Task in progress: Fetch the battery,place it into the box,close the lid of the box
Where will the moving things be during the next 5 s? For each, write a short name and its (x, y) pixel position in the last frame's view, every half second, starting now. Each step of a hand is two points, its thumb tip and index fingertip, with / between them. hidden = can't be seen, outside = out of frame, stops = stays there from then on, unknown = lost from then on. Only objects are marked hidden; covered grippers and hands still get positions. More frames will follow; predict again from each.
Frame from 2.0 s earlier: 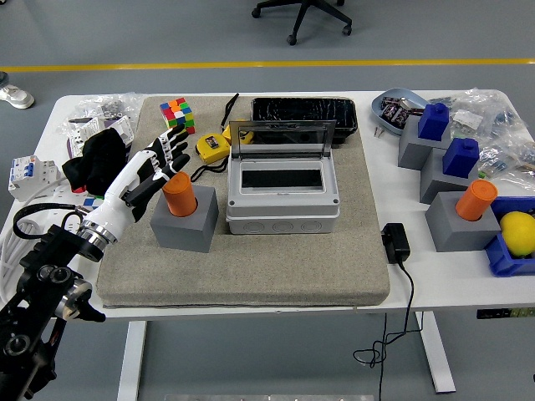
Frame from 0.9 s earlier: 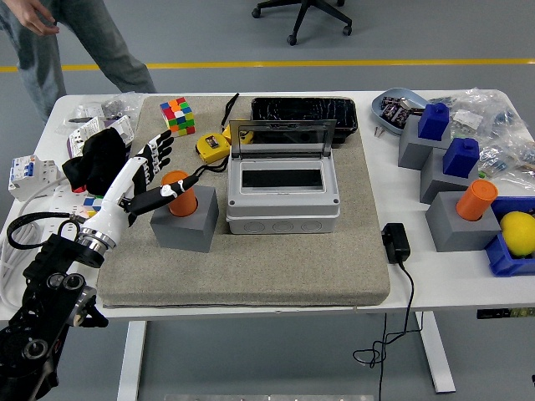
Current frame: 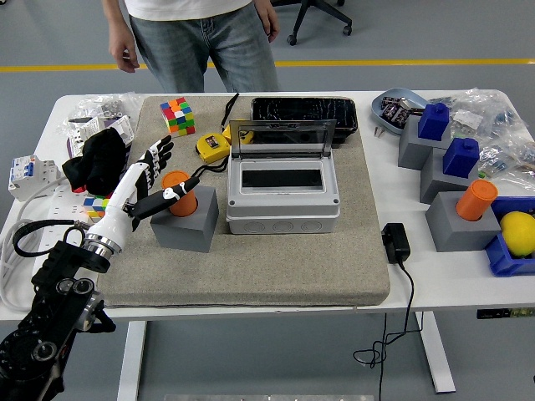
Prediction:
orange cylindrical battery: (180, 194) (180, 194) (180, 194) (180, 194) (181, 192) (176, 193) (167, 194) (162, 193) (167, 180) (191, 160) (271, 170)
black and white robot hand: (198, 179)/(171, 136) (211, 183)/(182, 137) (216, 195)/(187, 140) (215, 195)/(198, 164) (216, 193)/(200, 177) (215, 191)/(196, 184) (207, 182)/(183, 182) (202, 176)/(177, 178) (209, 162)/(182, 162) (240, 148)/(211, 144) (329, 183)/(298, 137)
human hand on the left: (137, 66)/(133, 72) (200, 53)/(200, 59) (211, 52)/(207, 57) (209, 56)/(205, 61) (208, 53)/(204, 58) (206, 51)/(202, 56) (204, 54)/(199, 59) stops
human hand on the right: (267, 33)/(271, 42) (344, 65)/(349, 72) (326, 68)/(327, 77) (287, 63)/(285, 73) (279, 111)/(279, 128) (277, 122)/(280, 147) (276, 115)/(279, 147) stops

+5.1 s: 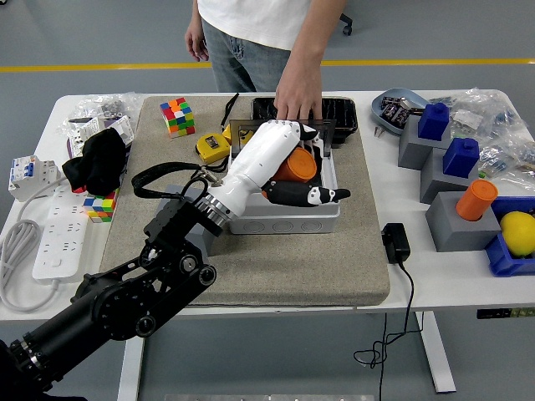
orange cylindrical battery: (289, 174) (285, 179) (279, 177) (277, 175) (269, 165) (273, 171) (274, 175) hidden (256, 180) (259, 180) (266, 182)
black and white robot hand: (349, 193)/(318, 136) (342, 196)/(316, 147) (335, 191)/(311, 146) (332, 186)/(309, 145) (323, 175)/(300, 136) (328, 183)/(306, 141) (328, 192)/(308, 147) (369, 208)/(364, 173) (405, 180)/(410, 164) (335, 33)/(362, 38) (309, 68)/(305, 56)
human hand on the left: (203, 56)/(198, 61) (203, 56)/(198, 61) (203, 57)/(198, 62) (203, 57)/(198, 62) (203, 57)/(198, 62) (203, 57)/(198, 62) (203, 57)/(198, 62) (202, 57)/(197, 62) (205, 53)/(201, 58) (209, 45)/(205, 50) (213, 41)/(209, 46)
human hand on the right: (276, 113)/(279, 147) (276, 113)/(279, 147) (276, 113)/(279, 147) (276, 113)/(279, 147) (277, 113)/(280, 146) (277, 113)/(280, 146) (276, 113)/(280, 146) (276, 113)/(279, 146) (301, 122)/(300, 144) (341, 161)/(339, 173) (275, 163)/(258, 176)

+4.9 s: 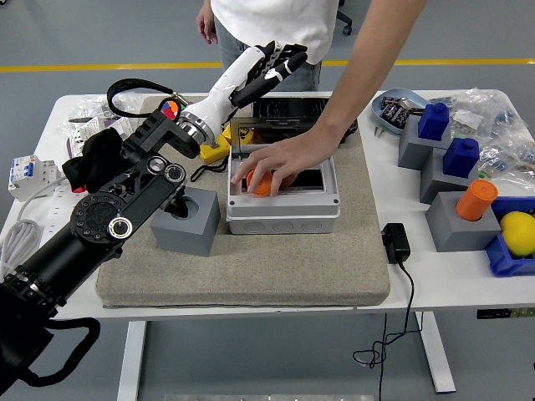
orange cylindrical battery: (261, 182) (288, 183) (288, 186) stops
transparent box lid: (282, 136) (283, 141) (283, 143) (286, 153) (285, 170) stops
black and white robot hand: (306, 55)/(305, 48) (321, 120)/(305, 87) (324, 166)/(310, 121) (339, 188)/(326, 140) (349, 216)/(339, 174) (376, 179)/(373, 141) (212, 57)/(241, 52) (5, 77)/(17, 48) (29, 98)/(9, 88) (86, 132)/(48, 102) (104, 134)/(73, 95)
human hand on the left: (213, 39)/(209, 44) (212, 48)/(208, 53) (201, 53)/(197, 58) (201, 56)/(197, 61) (203, 52)/(198, 57) outside outside outside outside outside outside
human hand on the right: (253, 168)/(232, 182) (359, 145)/(363, 152) (281, 121)/(280, 148) (279, 121)/(283, 145) (278, 120)/(283, 147) (271, 116)/(277, 134) (147, 69)/(157, 72) outside outside outside outside

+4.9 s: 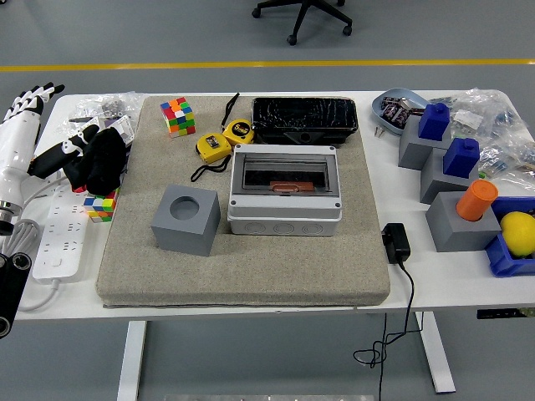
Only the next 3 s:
black and white robot hand: (97, 127)/(64, 87) (135, 161)/(111, 128) (158, 180)/(144, 149) (140, 156)/(119, 119) (142, 159)/(131, 137) (108, 142)/(119, 136) (55, 114)/(90, 118)

